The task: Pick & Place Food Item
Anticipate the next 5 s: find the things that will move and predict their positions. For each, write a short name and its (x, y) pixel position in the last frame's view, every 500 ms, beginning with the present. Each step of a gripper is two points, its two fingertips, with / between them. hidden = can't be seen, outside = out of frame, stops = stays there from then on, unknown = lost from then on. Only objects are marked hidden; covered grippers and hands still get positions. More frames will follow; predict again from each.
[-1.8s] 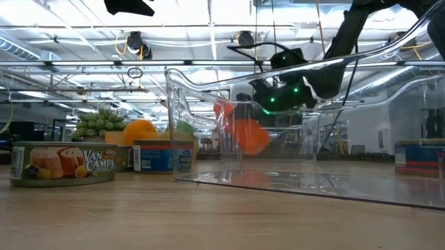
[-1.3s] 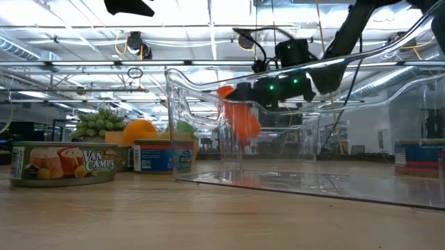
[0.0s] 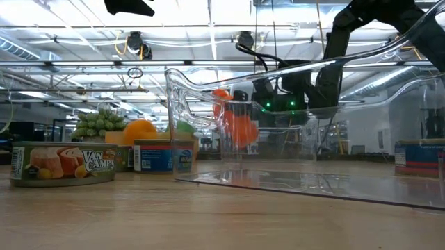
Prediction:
orange bottle: (236, 123) (233, 131) (236, 126) (238, 130) (238, 134) (237, 134) (237, 133) (238, 132) (235, 132) stops
small clear plastic bin: (268, 138) (261, 138) (261, 138) (261, 138) (261, 138) (261, 138) (261, 138) (261, 138) (257, 138) stops
robot's right gripper: (225, 105)/(238, 108) (225, 117)/(238, 118) (225, 107)/(237, 107) (223, 100)/(238, 101) (219, 98)/(233, 99) (212, 98)/(223, 98) (213, 115)/(225, 111) (216, 111)/(222, 110) (215, 108)/(215, 108) (211, 105)/(212, 104) (213, 113)/(226, 111)

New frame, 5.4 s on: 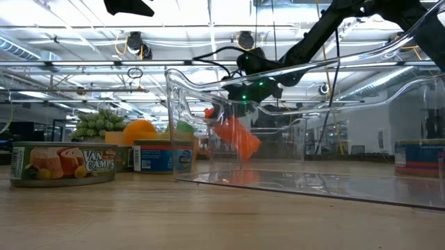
orange bottle: (235, 134) (220, 130) (224, 128) (228, 130) (227, 130) stops
small clear plastic bin: (257, 138) (248, 140) stops
robot's left gripper: (157, 15)/outside (156, 15)/outside (156, 15)/outside (156, 15)/outside (156, 15)/outside (156, 15)/outside (156, 15)/outside (156, 16)/outside (154, 19)/(156, 1) (104, 23)/outside (52, 1)/outside
robot's right gripper: (214, 118)/(225, 116) (207, 104)/(215, 104) (220, 97)/(229, 98) (221, 106)/(232, 109) (219, 104)/(231, 105) (227, 91)/(239, 92) (250, 111)/(253, 111) (241, 114)/(241, 114) (236, 113)/(237, 113) (245, 85)/(248, 85) (251, 70)/(256, 74)

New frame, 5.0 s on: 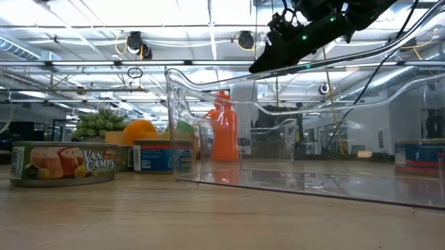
green bottle: hidden hidden hidden hidden hidden hidden hidden hidden (28, 68) (119, 57) (183, 60)
robot's left gripper: (52, 1)/outside outside (148, 1)/outside (69, 2)/outside outside outside outside outside (8, 26)/(2, 8) (130, 21)/(133, 9) (172, 53)/(172, 46)
robot's right gripper: (251, 70)/(256, 74) (256, 69)/(261, 73) (265, 53)/(269, 58) (265, 53)/(269, 58) (265, 57)/(269, 62) (263, 53)/(267, 58) (263, 53)/(267, 57) (264, 51)/(268, 56) (269, 43)/(273, 49) (267, 45)/(271, 49) (249, 45)/(252, 50)

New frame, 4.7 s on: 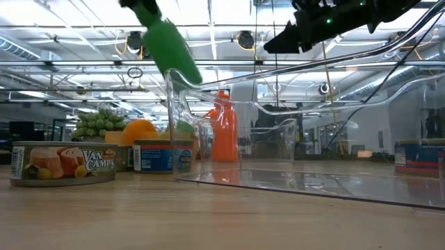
green bottle: (169, 49) (192, 67) (196, 69) (185, 67) (186, 66) (244, 86) (252, 110) (253, 125) (256, 119) (264, 117) (252, 126)
robot's left gripper: (155, 29)/(159, 19) (183, 45)/(183, 39) (186, 39)/(185, 31) (187, 38)/(187, 30) outside outside (168, 10)/outside (174, 23)/(171, 3) stops
robot's right gripper: (264, 48)/(267, 50) (235, 38)/(241, 48) (200, 46)/(209, 54) (185, 53)/(193, 60) (190, 53)/(196, 58) (249, 72)/(257, 74) (251, 102)/(260, 105) (250, 114)/(259, 117) (248, 108)/(262, 112) (260, 93)/(273, 95) (243, 114)/(256, 116)

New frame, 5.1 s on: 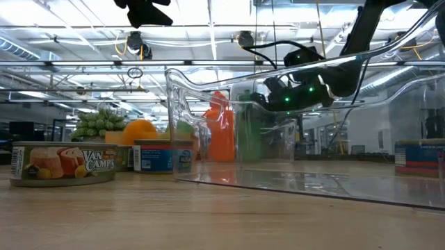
blue and red can: (426, 158) (426, 158) (426, 158) (426, 158) (426, 158) (385, 157) (354, 156) (353, 156) (344, 155) (341, 155) (340, 155)
robot's right gripper: (243, 116)/(257, 119) (247, 114)/(261, 116) (264, 92)/(275, 100) (376, 83)/(370, 104) (439, 123)/(421, 140) (372, 153)/(375, 152) (335, 131)/(340, 127) (344, 141)/(332, 135) (345, 162)/(329, 147) (334, 148)/(322, 134) (343, 165)/(338, 151)

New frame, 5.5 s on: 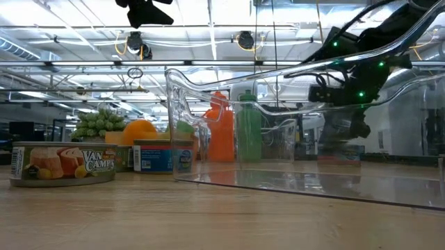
blue and red can: (339, 155) (329, 155) (319, 155) (314, 156) (314, 156) (313, 156) (310, 156) (304, 156) (298, 156) stops
robot's left gripper: (175, 23)/(174, 3) (175, 23)/(174, 3) (175, 22)/(174, 2) (175, 22)/(174, 2) (175, 22)/(174, 1) (175, 22)/(174, 1) (178, 27)/(178, 6) (208, 81)/(217, 63) (243, 120)/(257, 98) (255, 145)/(272, 122) (255, 149)/(272, 124)
robot's right gripper: (345, 166)/(341, 159) (329, 158)/(329, 158) (311, 120)/(311, 120) (305, 100)/(303, 101) (326, 124)/(320, 129) (319, 149)/(311, 147) (301, 153)/(302, 148) (306, 117)/(305, 120) (331, 134)/(325, 134) (336, 154)/(325, 153) (313, 169)/(303, 165)

